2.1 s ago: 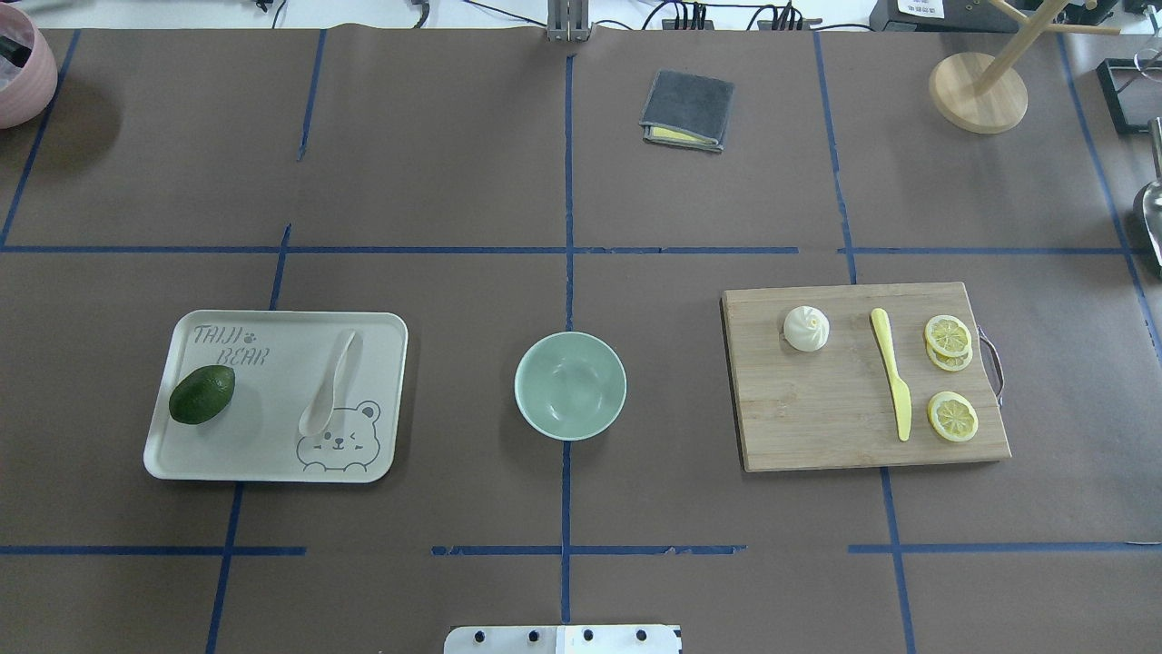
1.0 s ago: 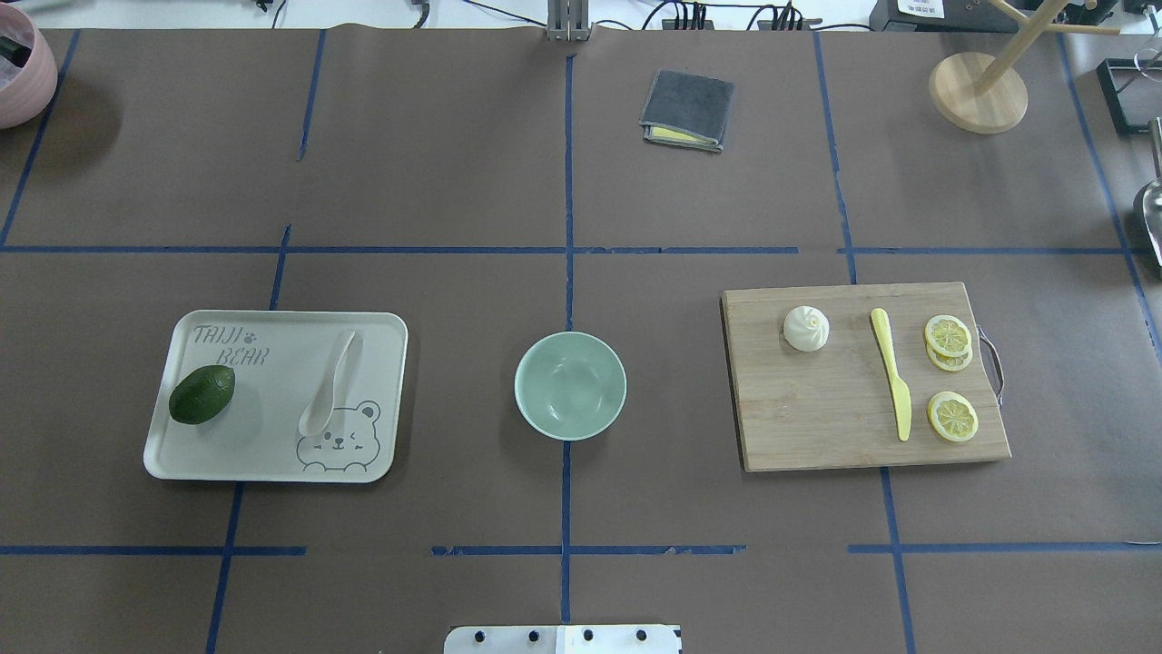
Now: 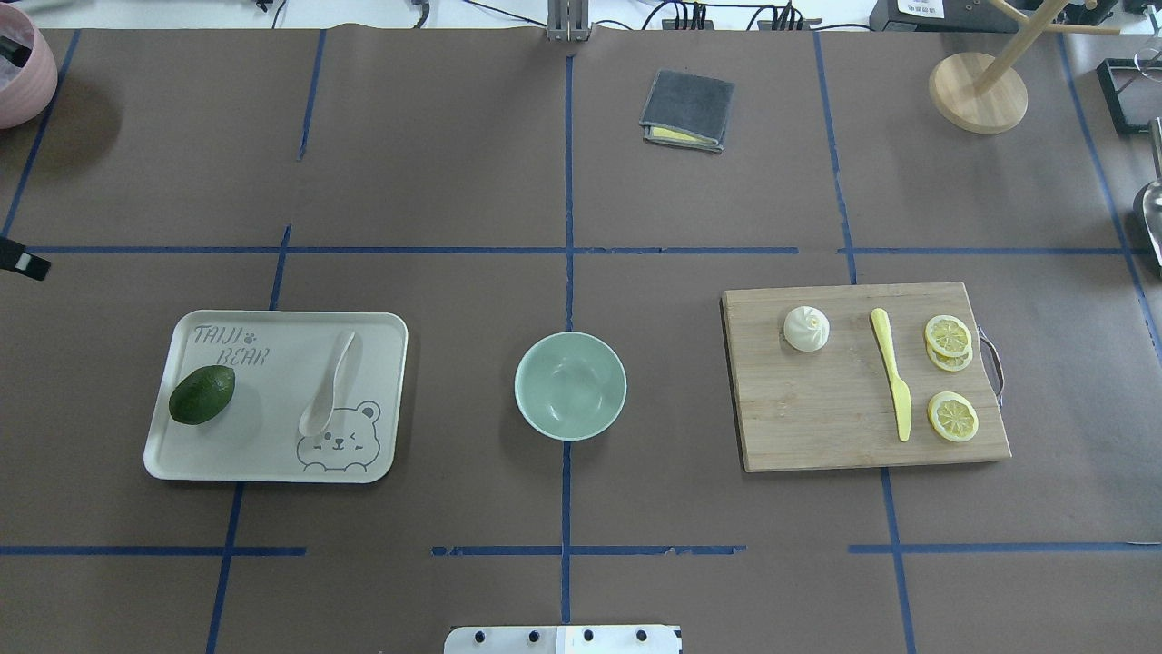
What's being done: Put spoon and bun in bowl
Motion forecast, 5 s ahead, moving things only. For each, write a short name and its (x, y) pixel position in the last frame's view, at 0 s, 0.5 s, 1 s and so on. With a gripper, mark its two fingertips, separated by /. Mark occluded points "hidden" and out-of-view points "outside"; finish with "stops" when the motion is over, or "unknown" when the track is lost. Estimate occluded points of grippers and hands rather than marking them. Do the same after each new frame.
white ceramic spoon: (327, 387) (327, 387) (327, 387) (327, 387) (327, 387) (353, 377) (394, 360) (457, 348) (522, 359) (561, 374) (559, 374)
robot's left gripper: outside/(38, 272) (166, 287)/(225, 300) (275, 320)/(333, 334) (308, 343)/(359, 356) (318, 356)/(359, 368) (333, 364)/(345, 367) (356, 351)/(367, 354) (456, 318)/(468, 315) (534, 347)/(544, 341) (521, 354)/(551, 340) (439, 314)/(480, 305)
robot's right gripper: outside outside outside outside outside outside outside outside outside (1156, 268)/outside (1007, 287)/(1060, 279)

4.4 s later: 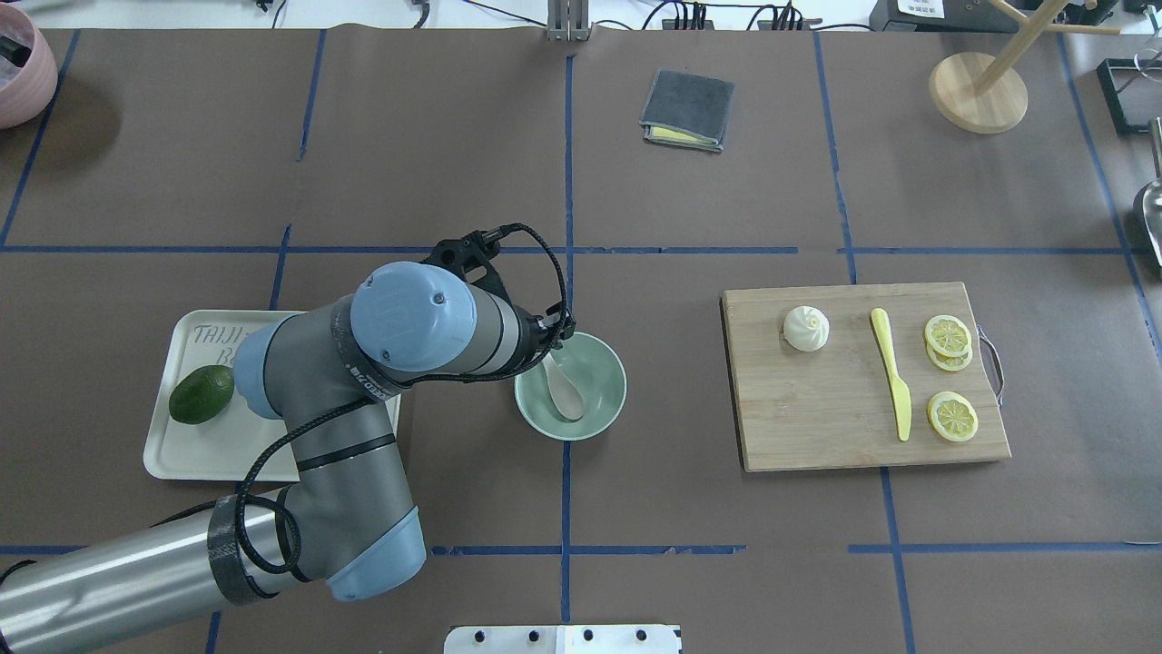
white steamed bun: (806, 329) (806, 329) (806, 329) (806, 329) (806, 329) (806, 329) (792, 322) (732, 329) (619, 356) (571, 398) (566, 412)
robot's left gripper: (532, 352)/(550, 343) (469, 330)/(509, 318) (337, 270)/(381, 274) (298, 257)/(351, 266) (297, 257)/(351, 265) (297, 257)/(351, 265) (296, 256)/(350, 265) (266, 259)/(321, 268) (216, 241)/(274, 251) (204, 236)/(262, 246) (200, 238)/(257, 248)
robot's right gripper: outside (1050, 277)/(1102, 267) (872, 317)/(927, 315) (796, 329)/(853, 326) (781, 329)/(837, 328) (782, 328)/(833, 327) (787, 322)/(798, 322) (716, 301)/(727, 303) (600, 342)/(617, 347) (556, 377)/(595, 388) (553, 377)/(602, 390)

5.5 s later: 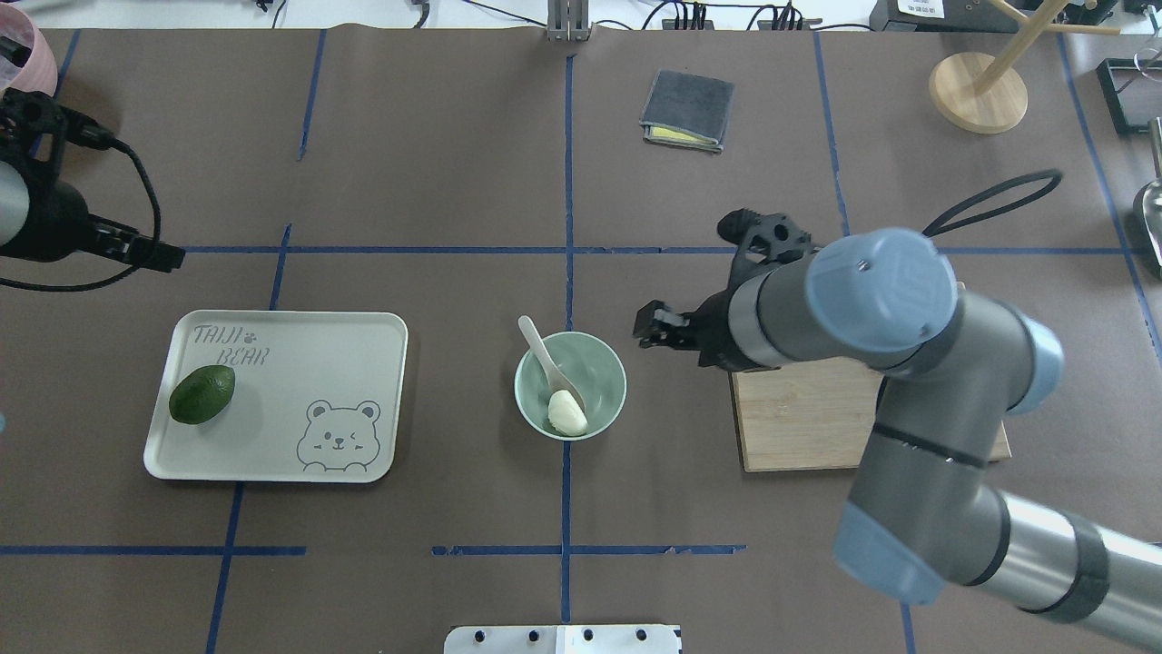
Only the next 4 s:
robot's left gripper: (114, 233)/(183, 258) outside outside outside outside outside outside outside outside
robot's right gripper: (643, 338)/(696, 355) (888, 237)/(957, 253) (1127, 224)/outside outside outside outside outside outside outside

